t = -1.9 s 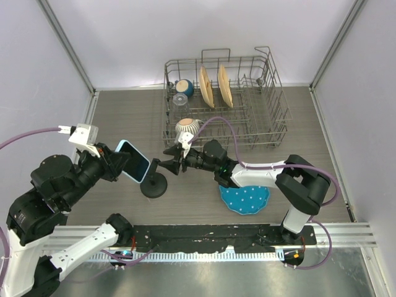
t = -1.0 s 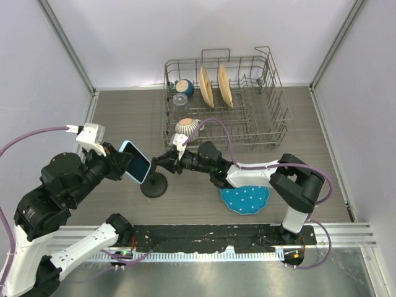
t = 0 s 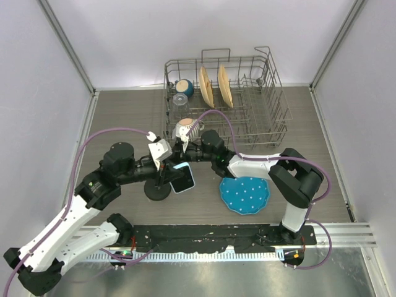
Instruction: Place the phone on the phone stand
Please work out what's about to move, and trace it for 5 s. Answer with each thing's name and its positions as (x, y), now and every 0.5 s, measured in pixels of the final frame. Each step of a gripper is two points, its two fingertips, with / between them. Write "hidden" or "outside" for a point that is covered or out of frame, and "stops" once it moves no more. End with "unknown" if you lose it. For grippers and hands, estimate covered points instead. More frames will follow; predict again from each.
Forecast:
phone in light blue case: (181, 178) (181, 173) (181, 169) (181, 169) (182, 168) (183, 165) (180, 163) (180, 164) (180, 165) (173, 167) (160, 168)
black phone stand: (161, 181) (163, 180) (164, 180) (166, 180) (168, 180) (169, 181) (169, 181) (169, 181) (169, 181) (166, 180) (160, 177)
robot's left gripper: (182, 170)/(183, 173) (182, 163)/(183, 165) (181, 161)/(182, 163) (178, 162)/(180, 164) (183, 159)/(184, 162) (179, 156)/(180, 158) (177, 155)/(178, 157) (177, 155)/(178, 157) (178, 157)/(179, 159) (177, 159)/(178, 161) (152, 157)/(155, 158)
robot's right gripper: (160, 162)/(160, 161) (162, 161)/(162, 161) (163, 160)/(164, 159) (164, 160)/(164, 159) (168, 163)/(168, 162) (169, 163)/(169, 162) (168, 162)/(168, 161) (168, 162)/(168, 161) (169, 162)/(168, 161) (168, 161)/(168, 161) (167, 157)/(167, 156)

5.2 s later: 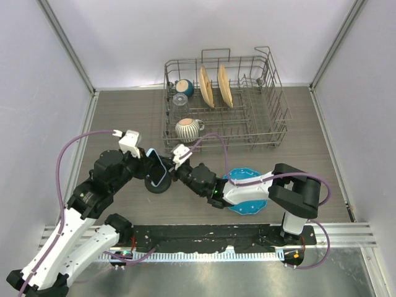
phone in light blue case: (156, 168) (154, 161) (148, 161) (145, 162) (154, 172) (161, 181) (161, 180) (161, 176) (158, 169) (154, 164) (152, 163)
black phone stand: (158, 176) (152, 169) (147, 170) (143, 171) (153, 181) (161, 188) (162, 186) (165, 183) (165, 179) (163, 177) (162, 176)
robot's left gripper: (150, 158)/(152, 159) (155, 153)/(157, 154) (142, 149)/(145, 150) (142, 154)/(145, 155) (154, 169)/(156, 171) (160, 174)/(162, 176) (160, 174)/(162, 176) (162, 172)/(164, 174) (130, 153)/(152, 155) (132, 156)/(157, 156) (138, 152)/(162, 155)
robot's right gripper: (163, 157)/(164, 156) (164, 153)/(165, 153) (141, 178)/(141, 178) (169, 142)/(174, 138) (164, 179)/(165, 159) (162, 186)/(160, 173) (162, 184)/(161, 179) (164, 182)/(164, 175) (162, 171)/(163, 165) (156, 170)/(158, 165) (155, 169)/(158, 164)

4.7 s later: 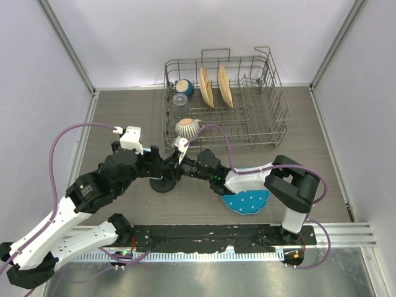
phone in light blue case: (152, 163) (152, 163) (152, 163) (148, 164) (144, 163) (141, 156) (136, 132) (130, 112) hidden hidden hidden
black phone stand: (162, 176) (162, 176) (162, 176) (157, 174) (153, 173) (148, 166) (143, 144) (134, 119) (125, 102) (105, 100) (105, 99)
robot's left gripper: (137, 155)/(161, 159) (139, 150)/(163, 154) (140, 150)/(162, 153) (138, 150)/(157, 153) (132, 151)/(152, 154) (127, 143)/(147, 144) (120, 121)/(139, 120) (116, 90)/(133, 89) (104, 74)/(120, 72) (81, 72)/(98, 69) (79, 72)/(95, 66)
robot's right gripper: (155, 169)/(158, 164) (155, 169)/(158, 164) (155, 169)/(158, 164) (153, 176)/(161, 159) (173, 158)/(186, 144) (176, 154)/(189, 141) (179, 149)/(193, 136) (185, 146)/(199, 135) (191, 142)/(205, 132) stops

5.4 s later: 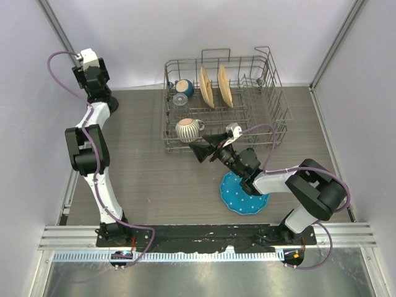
robot's left gripper: (80, 75)/(96, 69) (77, 90)/(95, 79) (78, 91)/(96, 78) (89, 104)/(96, 99) (108, 125)/(108, 125) (113, 133)/(113, 133) (112, 123)/(112, 123) (115, 118)/(115, 118) (116, 121)/(116, 121) (112, 117)/(112, 117) (170, 103)/(171, 103)
robot's right gripper: (191, 144)/(203, 135) (190, 144)/(202, 135) (190, 144)/(202, 135) (190, 144)/(202, 136) (191, 143)/(203, 135) (192, 142)/(204, 134) (192, 141)/(204, 134) (192, 142)/(203, 135) (192, 141)/(204, 134) (194, 141)/(205, 133) (198, 135)/(211, 128)

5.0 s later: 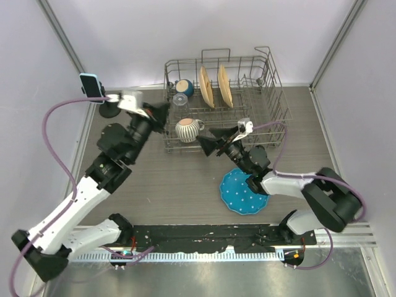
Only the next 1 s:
robot's left gripper: (168, 102)/(169, 102) (186, 156)/(203, 176) (110, 152)/(117, 166)
robot's right gripper: (198, 135)/(210, 128) (253, 123)/(274, 126) (297, 147)/(312, 152)

